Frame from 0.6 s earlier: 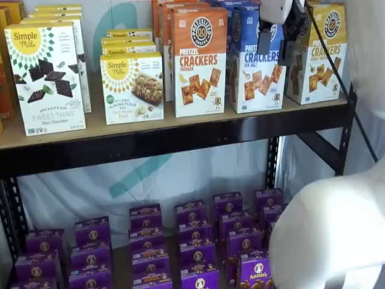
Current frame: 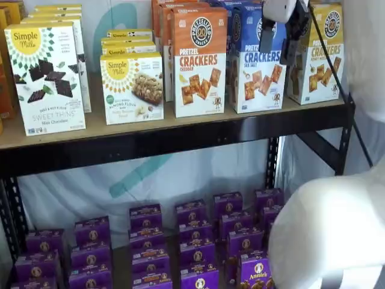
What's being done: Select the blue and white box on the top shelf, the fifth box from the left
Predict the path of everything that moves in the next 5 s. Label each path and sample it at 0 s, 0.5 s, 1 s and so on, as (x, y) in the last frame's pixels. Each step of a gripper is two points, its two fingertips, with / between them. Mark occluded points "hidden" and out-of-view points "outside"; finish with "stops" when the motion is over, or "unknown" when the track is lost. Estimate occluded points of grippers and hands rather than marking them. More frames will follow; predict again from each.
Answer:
robot gripper: (263, 54)/(286, 64) (259, 39)/(274, 48) (254, 23)/(262, 31) (250, 14)/(254, 20) (247, 12)/(250, 19) (248, 16)/(252, 23) (251, 22)/(256, 29) (254, 27)/(261, 37) (256, 31)/(263, 41) (258, 33)/(263, 42) (259, 33)/(264, 41)

